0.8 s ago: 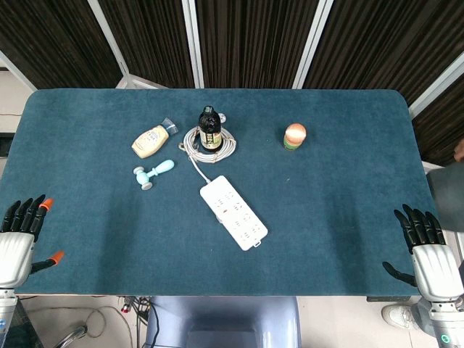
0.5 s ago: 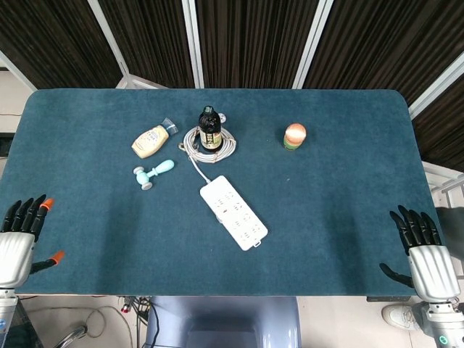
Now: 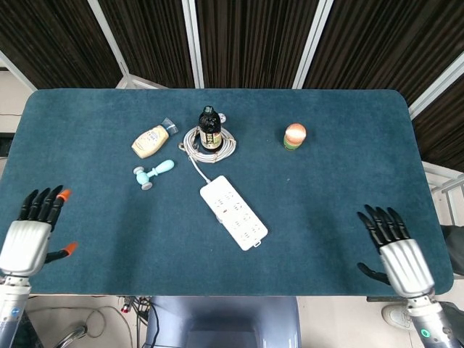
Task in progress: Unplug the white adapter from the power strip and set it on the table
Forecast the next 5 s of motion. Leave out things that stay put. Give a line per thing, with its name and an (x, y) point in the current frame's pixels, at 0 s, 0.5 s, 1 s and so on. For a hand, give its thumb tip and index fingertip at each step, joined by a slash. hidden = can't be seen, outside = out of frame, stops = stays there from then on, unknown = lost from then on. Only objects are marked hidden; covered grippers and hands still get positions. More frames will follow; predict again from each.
left robot hand: (75, 244)/(69, 191) (140, 233)/(149, 181) (184, 234)/(202, 183) (204, 233)/(227, 186) (211, 233)/(234, 189) (216, 235)/(240, 193) (222, 236)/(246, 199) (223, 232)/(245, 200) (223, 230)/(243, 204) stops
right robot hand: (358, 264)/(358, 212) (316, 278)/(288, 233) (276, 283)/(246, 250) (260, 276)/(231, 244) (258, 268)/(233, 237) (259, 268)/(235, 237) (261, 267)/(238, 237) (262, 267)/(238, 237) (262, 266)/(240, 237) stops

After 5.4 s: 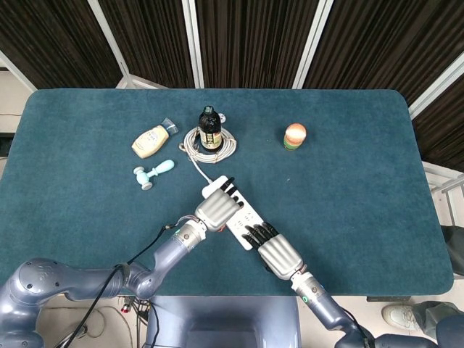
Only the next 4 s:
white adapter: hidden hidden hidden hidden hidden (216, 204) (190, 201) (169, 203) (166, 201)
left robot hand: (225, 227)/(242, 207) (226, 227)/(244, 207) (225, 227)/(243, 207) (225, 227)/(241, 207) (228, 225)/(245, 205) (214, 214)/(228, 193) (188, 211)/(201, 190) (166, 213)/(179, 189) (162, 210)/(175, 182)
right robot hand: (265, 266)/(243, 236) (264, 266)/(243, 236) (264, 267)/(242, 236) (263, 269)/(241, 238) (262, 270)/(241, 239) (262, 258)/(242, 226) (271, 244)/(252, 212) (285, 235)/(268, 204) (289, 234)/(272, 204)

